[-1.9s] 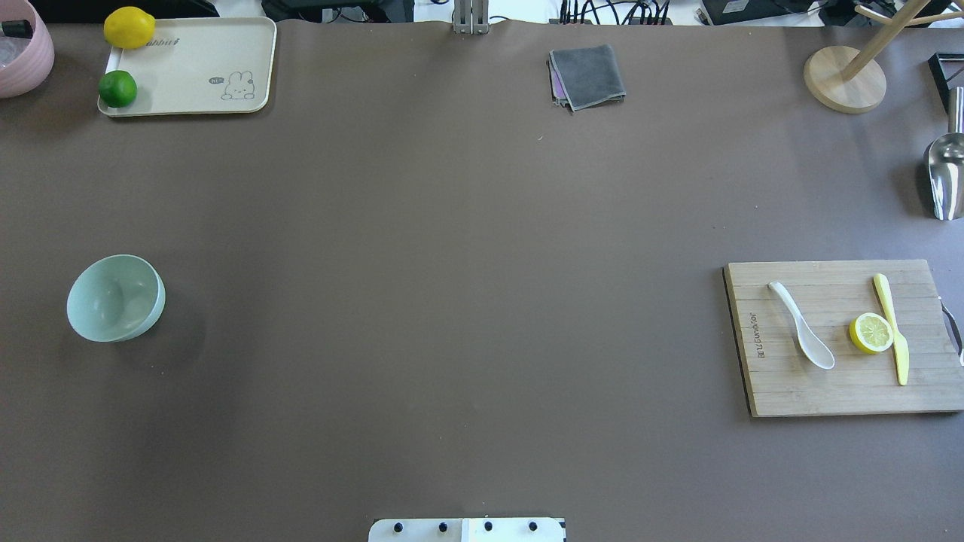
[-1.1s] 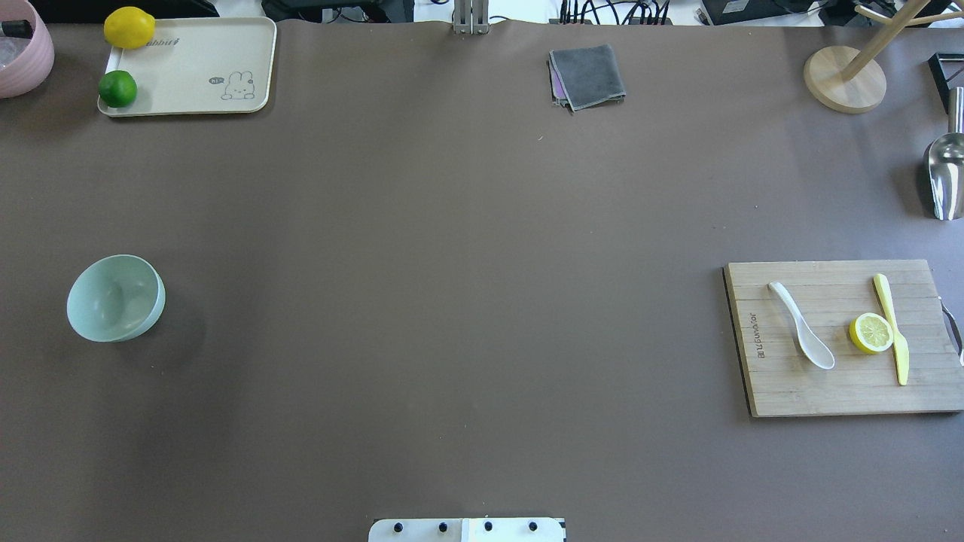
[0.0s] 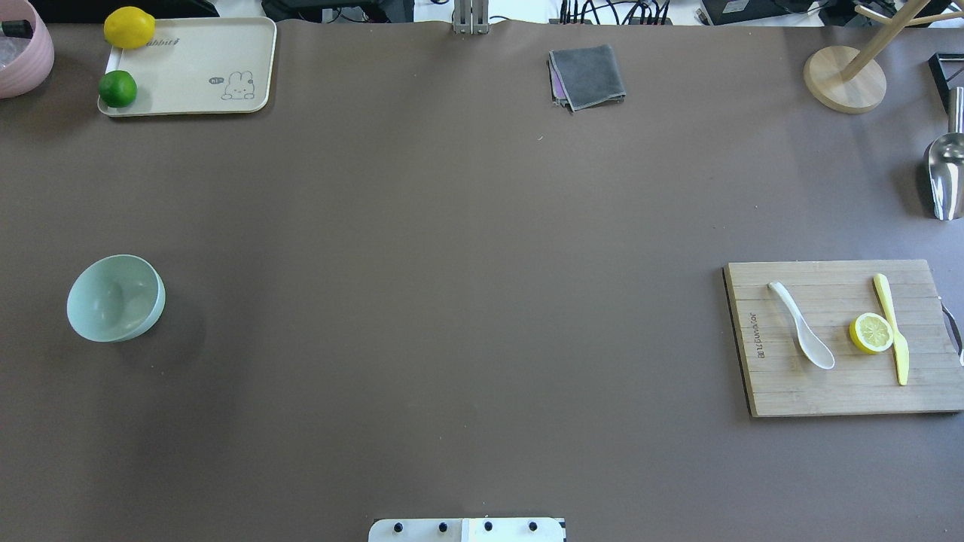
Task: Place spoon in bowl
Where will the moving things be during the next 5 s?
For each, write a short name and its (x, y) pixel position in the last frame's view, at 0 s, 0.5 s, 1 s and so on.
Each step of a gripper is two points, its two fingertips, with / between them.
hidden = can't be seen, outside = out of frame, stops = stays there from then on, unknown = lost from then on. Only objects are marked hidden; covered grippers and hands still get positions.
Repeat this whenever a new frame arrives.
light green bowl: (116, 298) (116, 298) (116, 298) (116, 298) (116, 298) (116, 298) (153, 273) (223, 226) (355, 200) (438, 211) (445, 220)
robot's left gripper: outside outside outside outside/(8, 222) (46, 256)/(90, 262) (71, 275)/(112, 282) (112, 288)/(117, 289) (190, 243)/(192, 242) (323, 213)/(325, 212) (402, 224)/(404, 223) (412, 233)/(414, 233)
robot's right gripper: outside outside outside outside outside outside outside outside (928, 183)/outside (858, 208)/(908, 196) (820, 227)/(870, 216)

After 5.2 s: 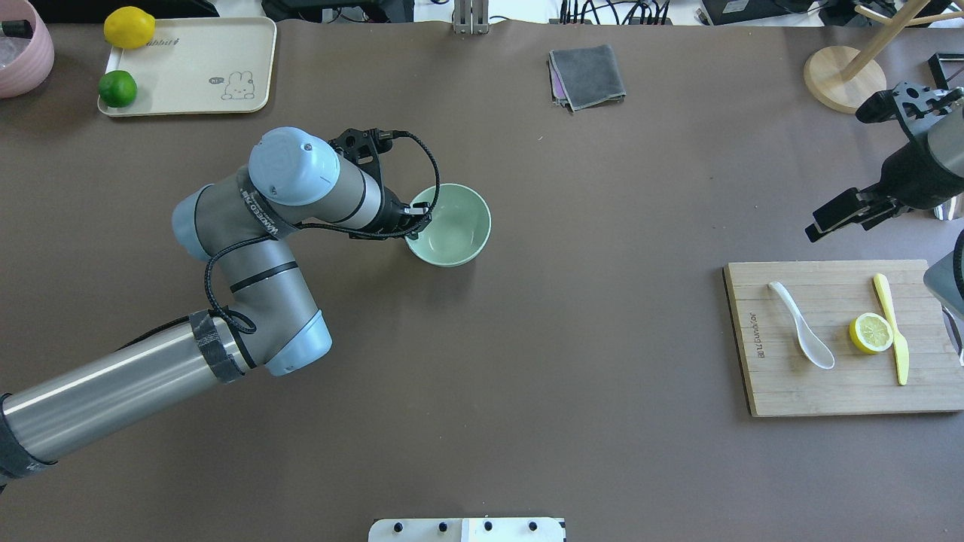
white soup spoon: (804, 328) (804, 328) (804, 328) (804, 328) (804, 328) (804, 328) (803, 327) (782, 309) (701, 257) (595, 206) (491, 191)
robot's left gripper: (412, 234)/(415, 234) (391, 227)/(431, 219) (326, 164)/(378, 168) (297, 141)/(350, 151) (283, 143)/(337, 153) (279, 145)/(332, 156) (276, 147)/(329, 158) (261, 135)/(315, 145) (153, 95)/(210, 115) (25, 79)/(87, 99) outside/(58, 113)
robot's right gripper: (810, 236)/(860, 225) (795, 259)/(844, 246) (791, 286)/(839, 270) (781, 296)/(825, 279) (766, 298)/(811, 283) (766, 307)/(809, 292) (778, 307)/(793, 301) (766, 289)/(775, 286) (699, 232)/(708, 230) (580, 167)/(591, 166) (472, 151)/(483, 151)

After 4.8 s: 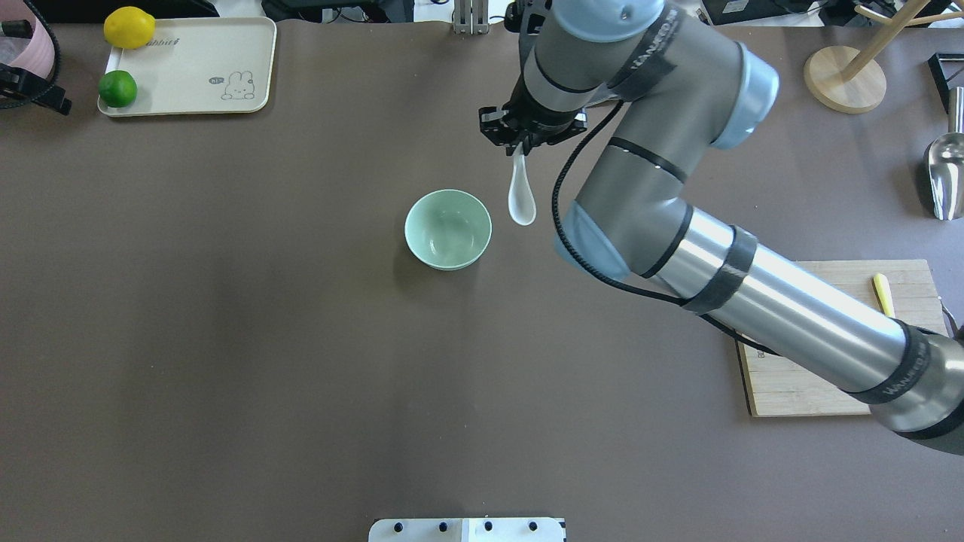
white soup spoon: (520, 184) (454, 202) (442, 223) (447, 219) stops
robot's left gripper: (3, 87)/(66, 106) outside/(53, 119) outside/(51, 123) outside/(52, 125) outside/(53, 123) outside/(2, 112) outside outside outside outside outside
robot's right gripper: (515, 150)/(526, 150) (444, 168)/(455, 168) (435, 191)/(445, 191) (440, 188)/(451, 187) (429, 166)/(479, 166) (576, 140)/(638, 135) (813, 132)/(875, 129) outside outside outside outside

